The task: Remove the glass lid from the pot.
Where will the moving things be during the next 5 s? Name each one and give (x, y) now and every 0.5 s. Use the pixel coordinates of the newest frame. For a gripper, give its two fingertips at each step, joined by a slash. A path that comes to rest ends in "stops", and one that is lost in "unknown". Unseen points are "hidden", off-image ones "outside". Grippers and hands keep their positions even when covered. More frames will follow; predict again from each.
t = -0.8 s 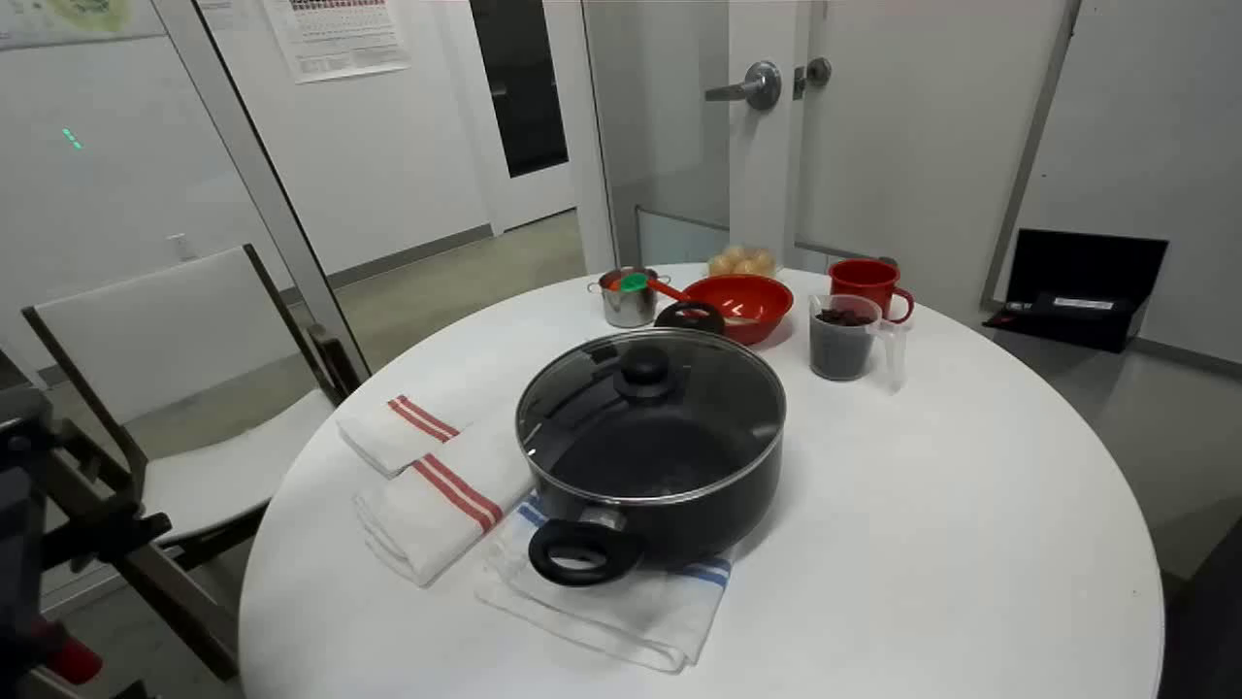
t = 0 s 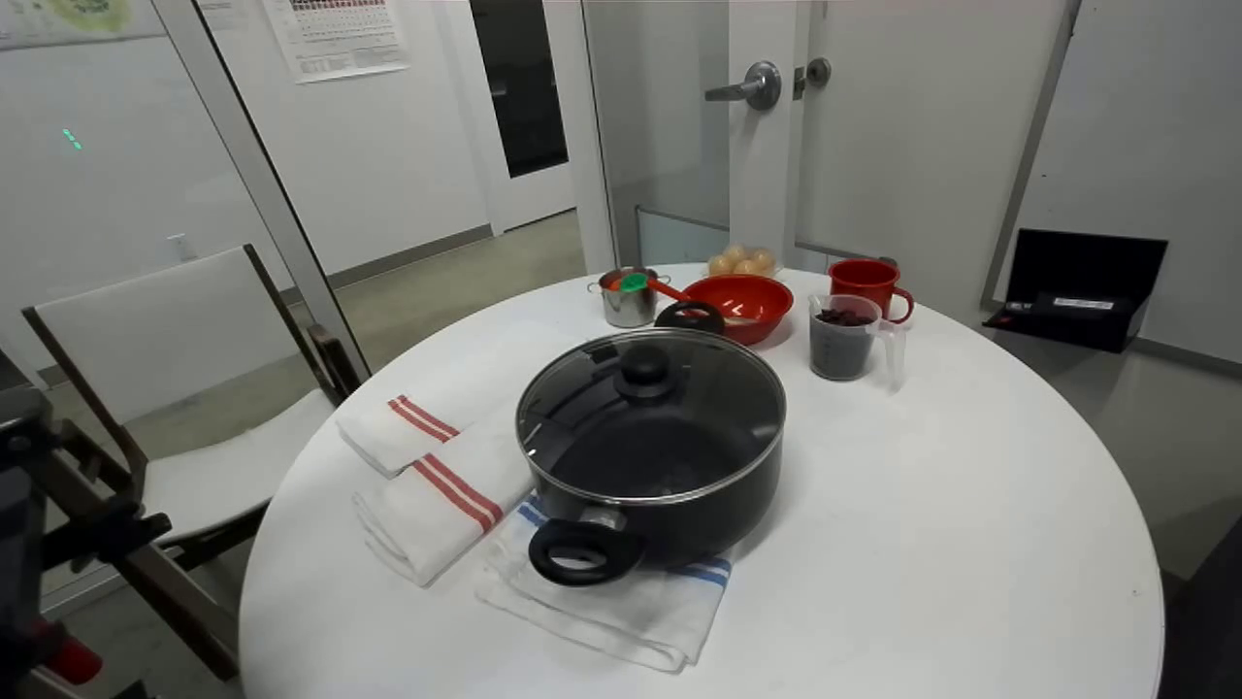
glass lid with black knob: (650, 414) (650, 414) (650, 414) (650, 414) (650, 414) (650, 414) (650, 414) (650, 414) (650, 414) (650, 414) (653, 367)
gripper: outside outside (453, 49)/(403, 68) (627, 226)/(549, 214) (682, 295)/(600, 277) (679, 348)/(600, 323) (679, 365)/(600, 338) (684, 379)/(605, 348) (670, 384)/(606, 359) (664, 385)/(622, 369) (670, 349)/(627, 335)

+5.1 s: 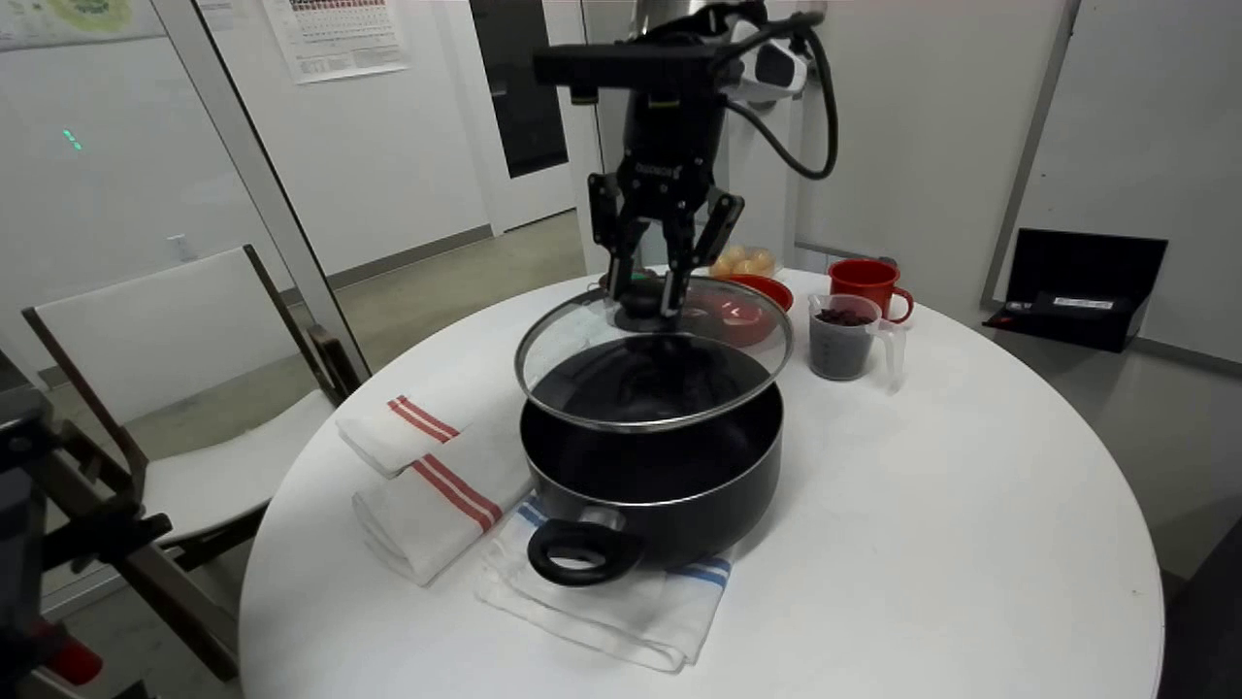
glass lid with black knob: (654, 351) (611, 315) (568, 279) (544, 274) (538, 298) (527, 313) (524, 322) (535, 332) (545, 342) (534, 360) (532, 379)
gripper: (668, 322)/(624, 309) (628, 236)/(584, 232) (573, 223)/(532, 223) (558, 240)/(520, 241) (555, 272)/(519, 273) (537, 285)/(502, 286) (536, 298)/(502, 299) (547, 323)/(513, 323) (558, 318)/(525, 318) (550, 337)/(517, 336) (549, 355)/(516, 353)

